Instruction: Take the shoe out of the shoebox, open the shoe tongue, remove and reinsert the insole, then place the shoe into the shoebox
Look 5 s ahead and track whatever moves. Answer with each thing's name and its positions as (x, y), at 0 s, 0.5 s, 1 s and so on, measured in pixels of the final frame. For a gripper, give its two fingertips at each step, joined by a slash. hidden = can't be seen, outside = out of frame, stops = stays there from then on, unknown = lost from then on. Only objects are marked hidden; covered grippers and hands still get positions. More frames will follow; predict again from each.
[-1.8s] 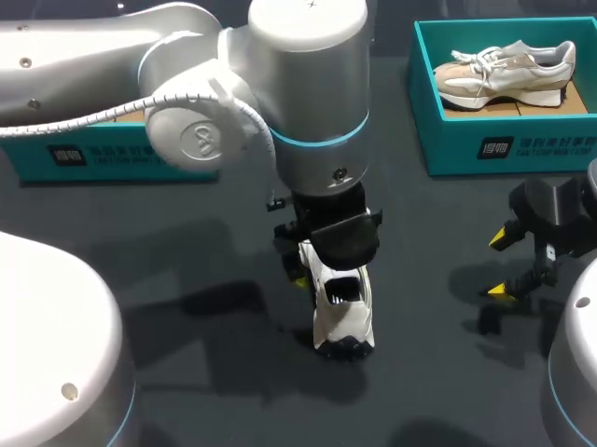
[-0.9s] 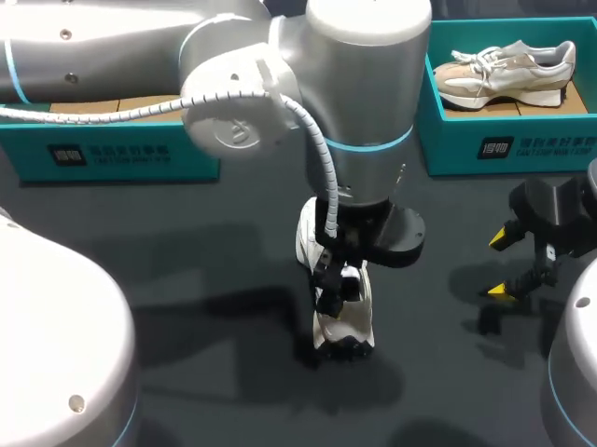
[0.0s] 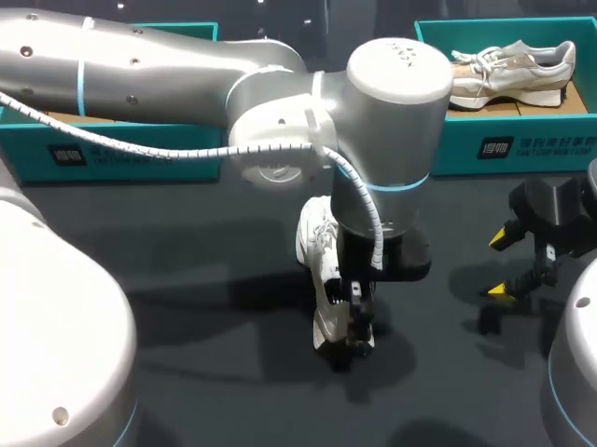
white sneaker with black logo: (336, 277) (336, 277) (336, 277) (336, 277) (330, 261) (325, 233) (303, 205) (245, 148) (188, 91) (134, 42) (97, 28)
robot's left gripper: (348, 296)/(355, 343) (353, 316)/(358, 355) (348, 323)/(353, 356) (346, 330)/(351, 354) (349, 338)/(350, 345) (337, 300)/(338, 307) (325, 288)/(326, 295) (290, 232)/(290, 238) (203, 146)/(202, 152) (96, 76)/(92, 80) (62, 59)/(58, 63)

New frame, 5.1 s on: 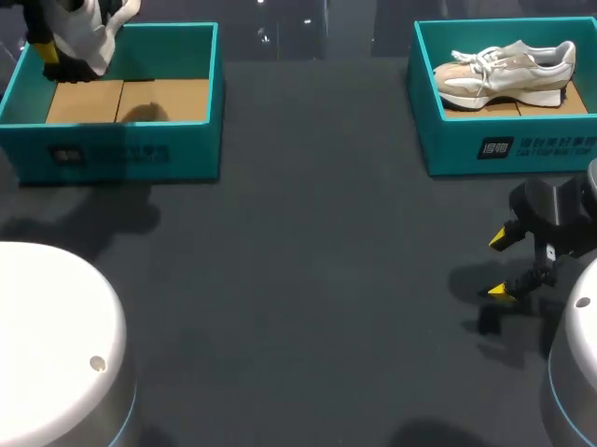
white sneaker with black logo: (90, 25) (56, 16) (43, 12) (59, 12) (68, 17) (79, 33) (95, 64) (99, 75) (114, 99) (120, 111) (122, 117)
robot's left gripper: (56, 59)/(52, 62) outside outside outside outside outside (12, 59)/(4, 56) (16, 71)/(8, 69) (35, 99)/(27, 96) (42, 117)/(34, 114) (49, 123)/(42, 121)

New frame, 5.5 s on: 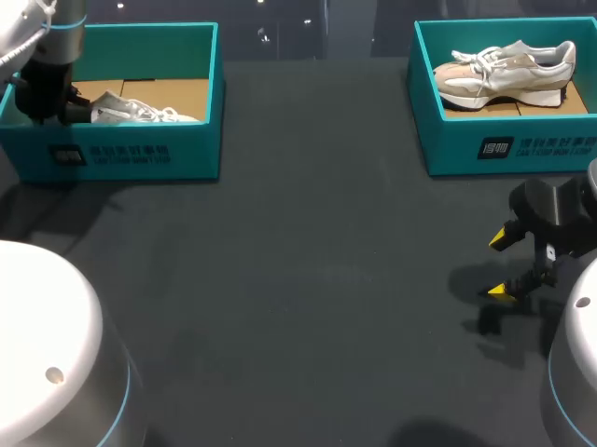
robot's left gripper: (50, 132)/(42, 129) (62, 130)/(32, 123) (58, 96)/(9, 89) (31, 71)/outside (21, 66)/outside stops
robot's right gripper: (493, 297)/(493, 254) (493, 297)/(493, 254) (493, 297)/(493, 254) (493, 297)/(493, 254) (492, 294)/(493, 252) (470, 195)/(496, 166) (453, 172)/(486, 147) (488, 82)/(534, 67) (501, 53)/(551, 41) (511, 39)/(561, 26) (519, 33)/(566, 23)

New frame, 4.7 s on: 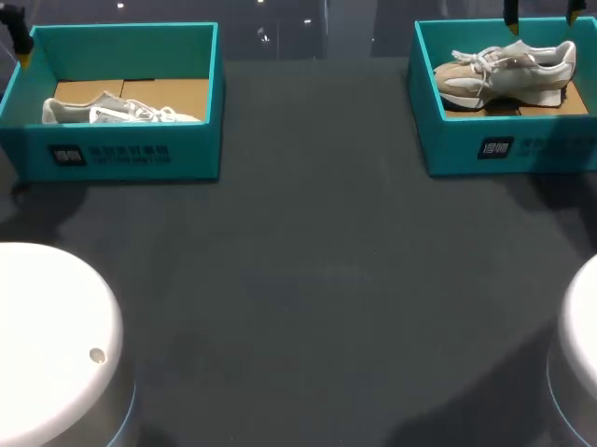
white and beige sneaker: (506, 77) (506, 77) (506, 77) (506, 77) (506, 77) (506, 77) (506, 77) (506, 77) (503, 76) (500, 74) (504, 60)
robot's right gripper: (517, 36)/(565, 25) (523, 32)/(571, 24) (536, 39)/(582, 33) (541, 50)/(585, 43) (550, 58)/(582, 53) (551, 66)/(581, 62) (550, 75)/(582, 71) (546, 82)/(577, 79) (545, 84)/(573, 82) (555, 80)/(563, 79) (564, 64)/(572, 63)

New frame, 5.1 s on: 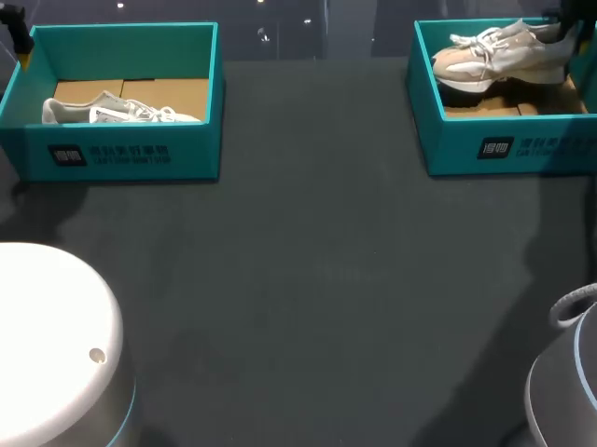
white and beige sneaker: (505, 57) (513, 36) (516, 31) (533, 14) (532, 4) (518, 10) (502, 23) (465, 99) (417, 187) (394, 220) (386, 237)
robot's right gripper: (567, 57)/(575, 56) (582, 33)/(591, 31) (587, 26)/(595, 24) outside outside outside outside (565, 93)/(579, 91) (517, 176)/(530, 175) (490, 206)/(502, 205) (485, 208)/(497, 207)

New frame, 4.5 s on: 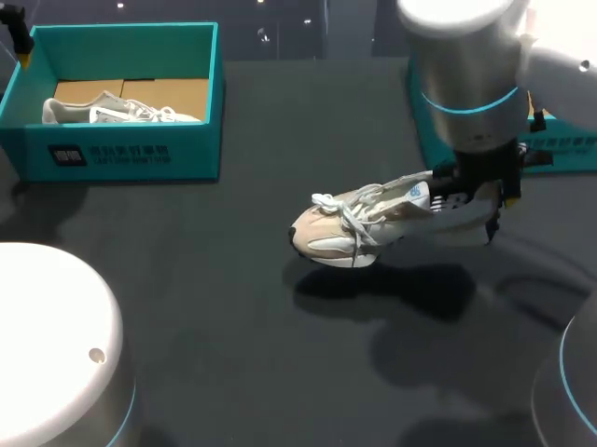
white and beige sneaker: (394, 220) (386, 237) (368, 254) (344, 270) (324, 283) (320, 284) stops
robot's right gripper: (490, 206)/(502, 205) (485, 208)/(497, 207) (454, 251)/(465, 250) (426, 267)/(437, 266) (410, 277)/(420, 277) (405, 283)/(414, 283) (392, 280)/(418, 280) (381, 263)/(432, 256) (404, 254)/(447, 237) (457, 251)/(477, 229) (483, 263)/(483, 235)

